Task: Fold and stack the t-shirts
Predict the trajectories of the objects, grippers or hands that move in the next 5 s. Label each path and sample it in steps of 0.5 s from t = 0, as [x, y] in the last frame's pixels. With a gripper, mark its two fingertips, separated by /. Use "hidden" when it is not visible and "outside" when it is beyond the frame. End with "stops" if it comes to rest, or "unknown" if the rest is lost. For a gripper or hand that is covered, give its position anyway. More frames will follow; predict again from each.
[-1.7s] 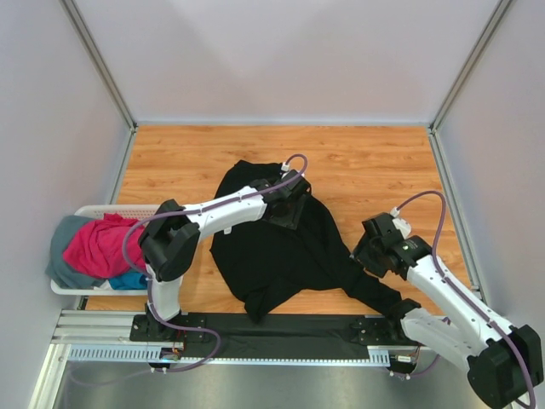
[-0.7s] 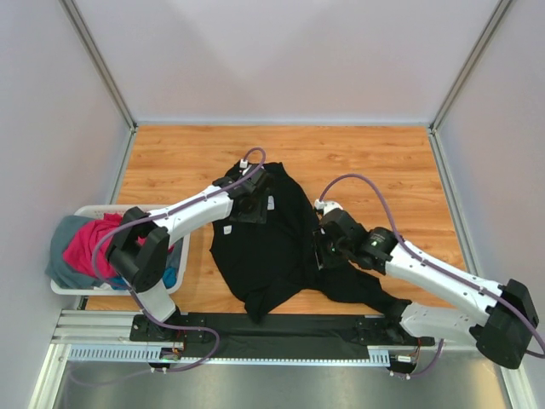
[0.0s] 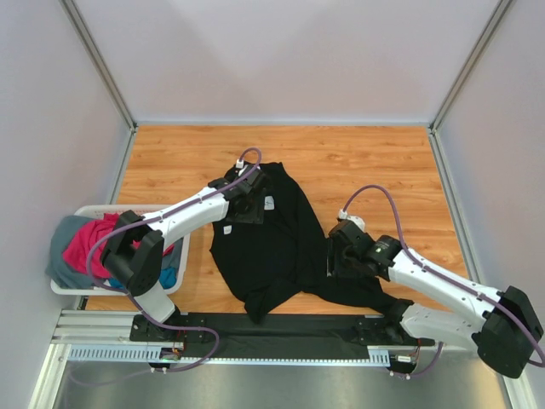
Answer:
black t-shirt: [279, 246] [279, 246] [279, 246] [279, 246] [280, 246] [281, 245] [283, 244] [285, 243] [287, 242] [292, 240] [311, 242]
robot's left gripper: [240, 219]/[258, 220] [237, 221]/[259, 223] [237, 220]/[259, 222] [238, 220]/[259, 222] [238, 217]/[259, 218] [233, 157]/[254, 154] [245, 159]/[263, 156] [229, 158]/[246, 154] [239, 165]/[247, 163] [244, 160]/[244, 160] [261, 203]/[261, 203]
robot's right gripper: [326, 272]/[341, 272] [325, 278]/[336, 278] [328, 279]/[337, 280] [332, 279]/[338, 280] [337, 264]/[337, 264] [350, 237]/[350, 237] [363, 237]/[363, 237] [369, 232]/[369, 232] [377, 224]/[377, 224] [383, 216]/[383, 216] [397, 193]/[397, 193]

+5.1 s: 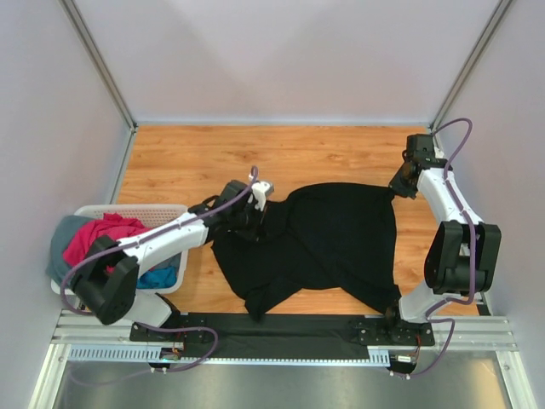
black t-shirt: [318, 244] [320, 248] [320, 249] [320, 249] [320, 249] [316, 233] [310, 211] [307, 188] [310, 161] [311, 176] [316, 219]
robot's left gripper: [265, 233]/[265, 233] [246, 241]/[265, 249] [232, 242]/[251, 241] [239, 252]/[253, 252] [243, 253]/[249, 253] [246, 229]/[246, 229] [233, 142]/[233, 142] [233, 98]/[233, 98] [203, 85]/[203, 85] [143, 108]/[143, 108] [181, 81]/[181, 81]
robot's right gripper: [396, 193]/[396, 193] [399, 195]/[399, 195] [398, 201]/[398, 201] [398, 201]/[398, 201] [398, 201]/[398, 201] [399, 195]/[399, 195] [417, 142]/[417, 142] [440, 106]/[440, 106] [484, 95]/[484, 95] [522, 122]/[522, 122] [512, 123]/[512, 123]

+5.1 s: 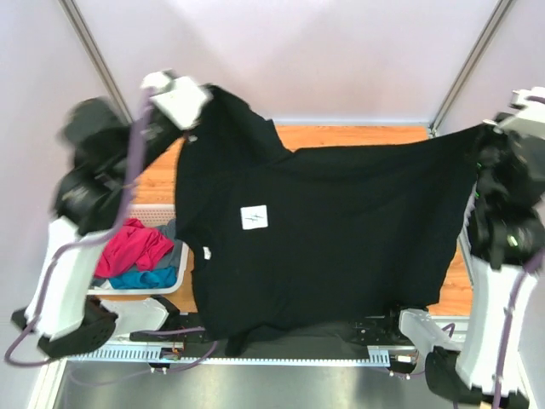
black t-shirt: [317, 229] [323, 238] [325, 215] [330, 205] [330, 208] [330, 211] [330, 215] [330, 218] [330, 222] stops
robot's left gripper: [216, 85]/[216, 85] [266, 119]/[266, 119] [260, 107]/[260, 107] [260, 108]/[260, 108] [269, 114]/[269, 114] [271, 134]/[271, 134] [260, 133]/[260, 133] [256, 152]/[256, 152] [259, 166]/[259, 166] [259, 178]/[259, 178] [257, 182]/[257, 182]
robot's right gripper: [489, 126]/[489, 126] [425, 157]/[425, 157] [421, 145]/[421, 145] [435, 142]/[435, 142] [428, 144]/[428, 144] [421, 163]/[421, 163] [432, 157]/[432, 157] [430, 162]/[430, 162] [430, 172]/[430, 172] [428, 174]/[428, 174] [428, 178]/[428, 178]

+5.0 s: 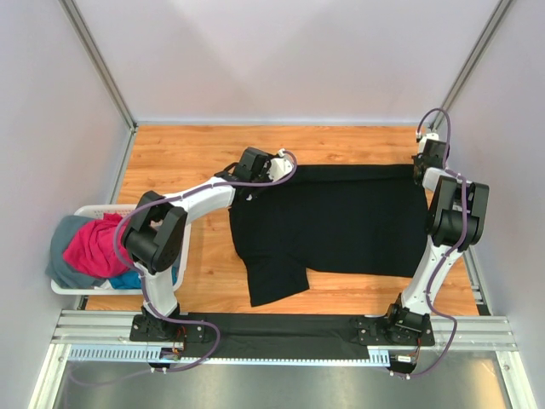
robot's left gripper: [257, 182]/[257, 182] [255, 184]/[255, 184] [256, 189]/[256, 189] [259, 192]/[259, 192] [259, 195]/[259, 195] [259, 202]/[262, 205] [234, 177]/[260, 181] [235, 204]/[252, 194] [250, 218]/[264, 206] [255, 221]/[267, 208] [261, 215]/[261, 215]
robot's right gripper: [428, 178]/[428, 178] [426, 180]/[427, 180] [418, 178]/[428, 177] [406, 160]/[425, 161] [408, 154]/[426, 160] [401, 162]/[417, 170] [373, 159]/[389, 165] [333, 168]/[347, 174] [324, 166]/[329, 168] [321, 167]/[325, 168] [323, 171]/[325, 172]

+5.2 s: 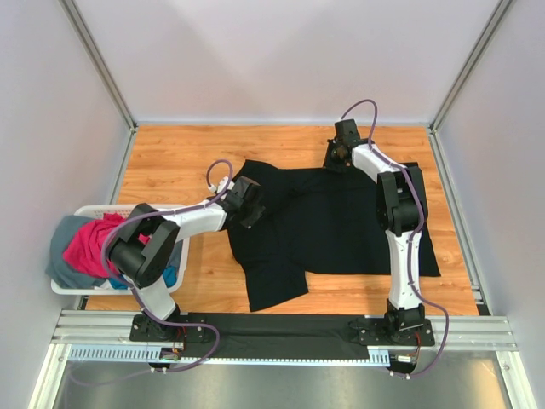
robot's left gripper: [262, 215]/[262, 215] [271, 211]/[271, 211] [279, 208]/[279, 208] [287, 214]/[287, 214] [295, 216]/[295, 216] [296, 220]/[296, 220] [294, 226]/[294, 226] [267, 215]/[286, 202] [236, 197]/[252, 183] [241, 183]/[253, 173] [243, 180]/[253, 172]
robot's right gripper: [324, 171]/[325, 171] [324, 171]/[325, 171] [324, 171]/[325, 171] [324, 171]/[325, 171] [324, 171]/[325, 171] [324, 171]/[325, 171] [324, 171]/[325, 171] [321, 167]/[330, 170] [310, 194]/[318, 197] [306, 199]/[313, 201] [305, 201]/[312, 203]

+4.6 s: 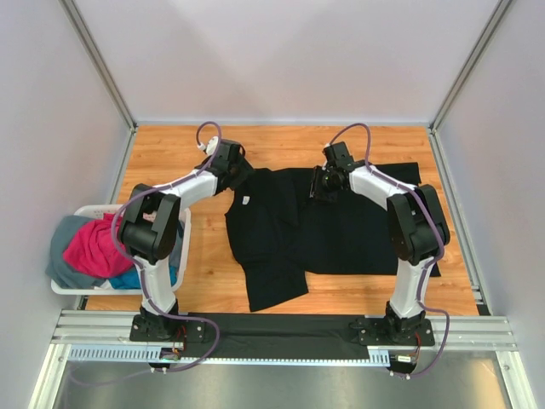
robot's left gripper: [242, 180]/[253, 170] [243, 178]/[252, 170] [244, 179]/[251, 173] [247, 176]/[247, 176] [243, 176]/[243, 176] [241, 176]/[241, 176] [239, 173]/[247, 168] [280, 212]/[290, 207] [282, 228]/[291, 223] [288, 227]/[288, 227] [284, 217]/[284, 217]
robot's right gripper: [306, 201]/[313, 203] [304, 199]/[310, 202] [301, 205]/[306, 207] [304, 206]/[304, 206] [311, 197]/[311, 197] [318, 206]/[318, 206] [319, 213]/[326, 214] [337, 178]/[344, 181] [345, 176]/[352, 179] [346, 180]/[352, 183] [343, 174]/[348, 177]

